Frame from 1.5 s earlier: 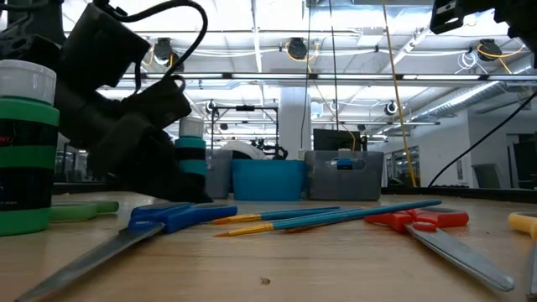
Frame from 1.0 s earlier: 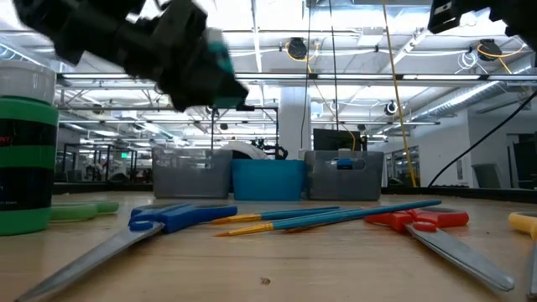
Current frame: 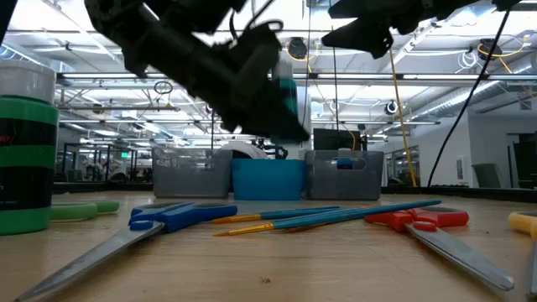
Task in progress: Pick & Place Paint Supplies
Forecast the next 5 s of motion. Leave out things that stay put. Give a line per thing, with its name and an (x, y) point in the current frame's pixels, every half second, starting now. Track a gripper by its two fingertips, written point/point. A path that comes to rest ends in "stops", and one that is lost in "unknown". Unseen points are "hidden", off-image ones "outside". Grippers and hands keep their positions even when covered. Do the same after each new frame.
teal paint bottle: (284, 102) (286, 111) (289, 119) (289, 119) (320, 95) (346, 93) (359, 98) (360, 107) (366, 124) (367, 137) (365, 156)
robot's left gripper: (301, 140)/(308, 137) (309, 151)/(315, 150) (307, 154)/(314, 153) (305, 156)/(314, 152) (289, 91)/(303, 72) (292, 56)/(306, 23) (296, 45)/(310, 9) stops
robot's right gripper: (324, 38)/(319, 60) (285, 96)/(287, 109) (281, 102)/(282, 112) (282, 101)/(282, 106) (310, 70)/(308, 77) (349, 66)/(348, 72) (357, 94)/(358, 98) (357, 98)/(359, 101) (361, 111)/(364, 114) (363, 123)/(366, 124) (356, 142)/(360, 142)

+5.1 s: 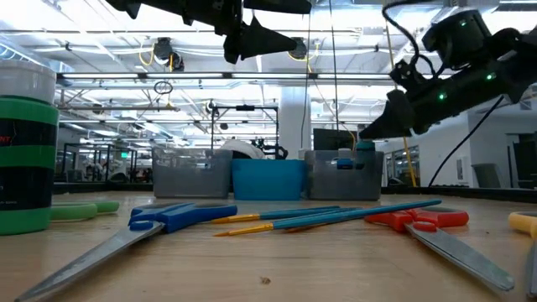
robot's right gripper: (357, 147)/(360, 147) (354, 159)/(358, 159) (352, 156)/(358, 156) (350, 136)/(356, 138) (356, 110)/(360, 116) (375, 130)/(379, 133) (388, 157)/(388, 157) (379, 172)/(380, 172) (380, 173)/(381, 173) (379, 148)/(379, 148) (371, 105)/(371, 105)

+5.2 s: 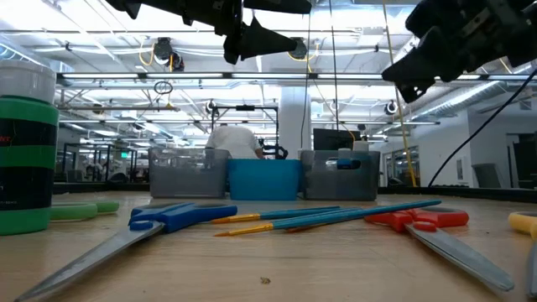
green paint bottle: (21, 148) (21, 148) (21, 148) (21, 148) (21, 148) (21, 148) (26, 147) (73, 135) (188, 93) (271, 64) (295, 85)
robot's left gripper: (296, 44)/(310, 9) (298, 41)/outside (238, 18)/outside outside (82, 79)/outside (74, 113)/outside (56, 108)/(23, 99) (94, 108)/(81, 99) (212, 58)/(210, 47) (273, 39)/(276, 33) (295, 66)/(300, 61)

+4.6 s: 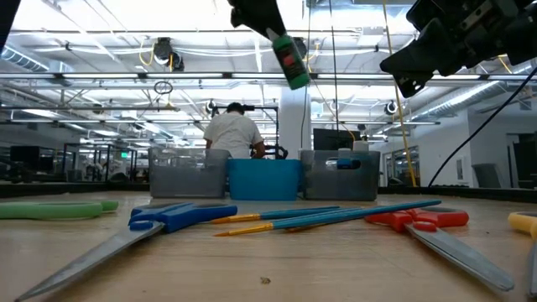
green paint bottle: (288, 58) (297, 91) (306, 124) (315, 158) (320, 167) (322, 169) (326, 169) stops
robot's left gripper: (280, 43)/(284, 37) (298, 78)/(302, 75) (299, 132)/(304, 131) (308, 136)/(313, 135) (310, 151)/(315, 151) (309, 151)/(317, 150) (304, 141)/(312, 140) (285, 54)/(291, 45) outside outside outside

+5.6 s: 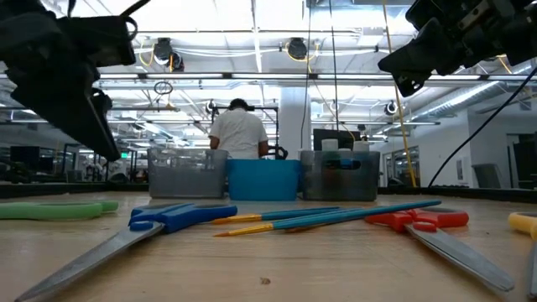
green scissors: (42, 211) (42, 211) (45, 210) (64, 189) (125, 124) (173, 86) (185, 107) (194, 144) (194, 153) (191, 172) (190, 182)
robot's left gripper: (121, 159)/(114, 154) (97, 206)/(88, 209) (96, 219)/(93, 223) (117, 200)/(117, 201) (169, 111)/(170, 111) (181, 55)/(183, 55) (187, 87)/(189, 87) (198, 125)/(201, 125) (199, 135)/(202, 136) (199, 135)/(202, 136) (197, 132)/(206, 136)

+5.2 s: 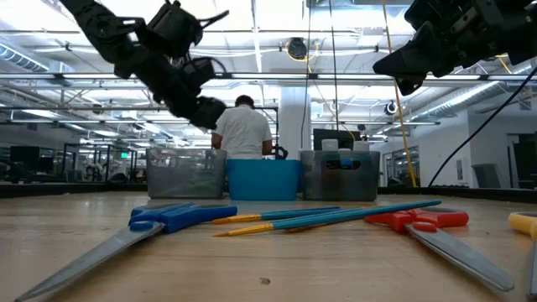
blue scissors: (141, 233) (141, 233) (141, 233) (141, 233) (141, 233) (142, 233) (143, 229) (135, 218) (127, 214) (120, 214) (113, 215)
robot's left gripper: (207, 121)/(217, 126) (247, 58)/(258, 59) (260, 14)/(269, 4) (242, 25)/(244, 0) (196, 87)/(203, 66) (189, 132)/(192, 121) (170, 211)/(168, 211) (138, 213)/(133, 220) (135, 169)/(138, 165) (135, 179)/(147, 178) (124, 208)/(135, 212)

